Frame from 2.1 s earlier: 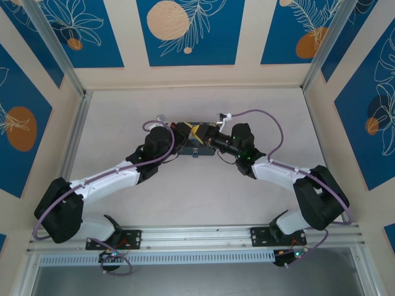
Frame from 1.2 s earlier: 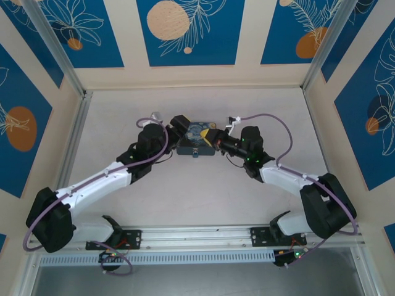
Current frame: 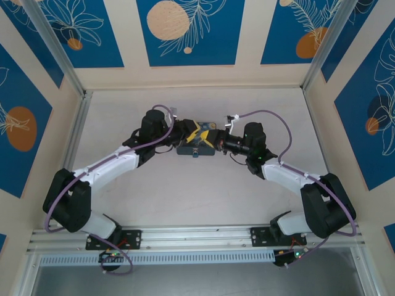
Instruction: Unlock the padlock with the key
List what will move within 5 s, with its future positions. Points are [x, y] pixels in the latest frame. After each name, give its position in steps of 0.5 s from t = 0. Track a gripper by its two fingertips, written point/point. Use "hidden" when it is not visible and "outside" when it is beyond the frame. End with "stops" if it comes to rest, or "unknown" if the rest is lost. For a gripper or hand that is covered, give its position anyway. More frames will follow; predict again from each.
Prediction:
small silver key: [198, 136] [198, 136] [198, 135] [199, 134] [197, 131] [194, 125] [193, 122] stops
robot's left gripper: [197, 131]/[199, 127] [198, 132]/[200, 129] [199, 135]/[201, 133] [200, 133]/[200, 133] [196, 129]/[196, 129] [192, 121]/[192, 121] [192, 118]/[192, 118] stops
robot's right gripper: [202, 135]/[202, 135] [201, 136]/[201, 136] [201, 135]/[201, 135] [200, 134]/[202, 137] [215, 128]/[219, 137] [206, 110]/[214, 123] [209, 116]/[218, 129] [202, 117]/[205, 124] [198, 117]/[200, 121] [196, 118]/[197, 120] [194, 118]/[195, 121]

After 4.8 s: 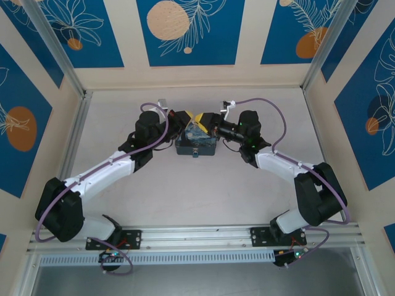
small silver key: [194, 120] [193, 120] [192, 120] [192, 121] [192, 122] [192, 123] [190, 123] [189, 124] stops
robot's left gripper: [192, 116]/[192, 115] [192, 116]/[192, 116] [191, 115]/[191, 115] [190, 116]/[190, 116] [190, 118]/[190, 118] [189, 120]/[189, 120] [188, 120]/[188, 120] [187, 120]/[187, 120] stops
robot's right gripper: [195, 118]/[196, 120] [194, 118]/[194, 121] [193, 120]/[194, 122] [194, 121]/[194, 121] [196, 121]/[196, 121] [195, 119]/[196, 122] [192, 122]/[193, 126] [190, 124]/[190, 126] stops

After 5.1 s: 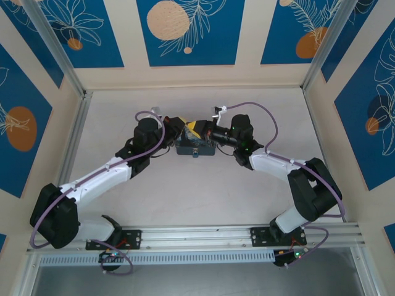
small silver key: [186, 125] [200, 124] [208, 127] [207, 130] [207, 129] [208, 128] [208, 128] [209, 128] [210, 129] stops
blue Starry Night tin box: [196, 138] [196, 138] [196, 138] [196, 138] [200, 136] [203, 134] stops
robot's left gripper: [185, 122]/[185, 121] [172, 136]/[185, 124] [174, 159]/[192, 158] [182, 160]/[199, 163] [189, 153]/[205, 156] [196, 149]/[211, 152] [205, 154]/[219, 156] [201, 154]/[215, 156] [195, 150]/[210, 153] [196, 149]/[211, 153] [200, 148]/[214, 150]
robot's right gripper: [189, 126]/[189, 126] [204, 123]/[204, 123] [212, 127]/[212, 127] [210, 131]/[210, 131] [210, 131]/[210, 131] [211, 128]/[211, 128] [212, 128]/[212, 128] [213, 128]/[213, 128] [213, 129]/[213, 129] [214, 131]/[214, 131] [214, 132]/[214, 132]

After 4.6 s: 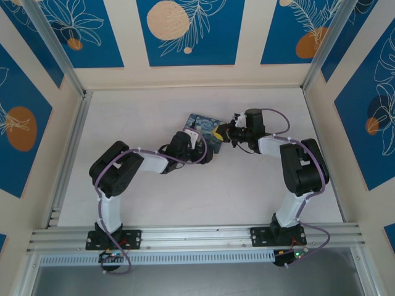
robot's left gripper: [196, 148]/[211, 152] [201, 147]/[214, 149] stops

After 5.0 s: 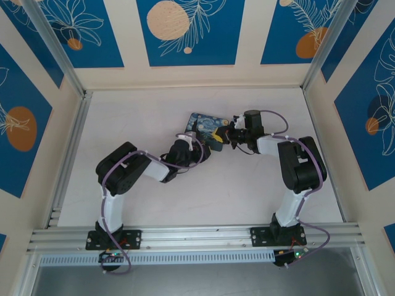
small silver key: [210, 133] [210, 133] [210, 133] [210, 133] [211, 130] [217, 133] [220, 146] [221, 155] [219, 150] [218, 146] [217, 144]
robot's left gripper: [203, 150]/[210, 149] [204, 149]/[209, 148] [205, 149]/[209, 148] [206, 148]/[210, 147] [208, 147]/[209, 147] [207, 150]/[208, 149] [206, 149]/[206, 148] [209, 144]/[209, 144] [211, 139]/[212, 138] stops
robot's right gripper: [213, 134]/[213, 134] [213, 134]/[213, 134] [213, 134]/[213, 134] [213, 134]/[213, 134] [213, 132]/[213, 132] [221, 127]/[221, 127] [226, 154]/[226, 154] [224, 156]/[224, 156] [223, 152]/[223, 152] [221, 147]/[221, 147] [221, 145]/[221, 145]

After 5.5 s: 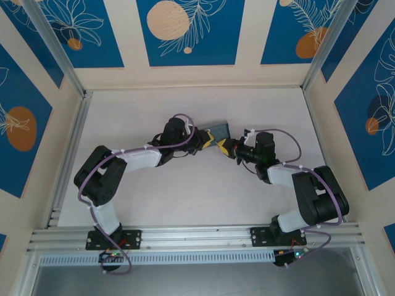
small silver key: [215, 142] [214, 142] [213, 141] [212, 140] [212, 141] [211, 141] [210, 140] [209, 139] stops
blue Starry Night tin box: [210, 134] [209, 133] [208, 133] [207, 133] [207, 133] [207, 133] [204, 132] [202, 131] stops
small blue padlock: [210, 134] [209, 134] [208, 133] [207, 133] [207, 133] [207, 133] [205, 132] [204, 131] stops
robot's right gripper: [219, 144]/[219, 144] [218, 143]/[218, 143] [216, 142]/[216, 142] [215, 142]/[215, 142] [216, 143]/[216, 143] [216, 143]/[216, 143] [213, 141]/[213, 141] [212, 140]/[212, 140] [212, 140]/[212, 140] [210, 139]/[210, 139] [209, 139]/[209, 139]

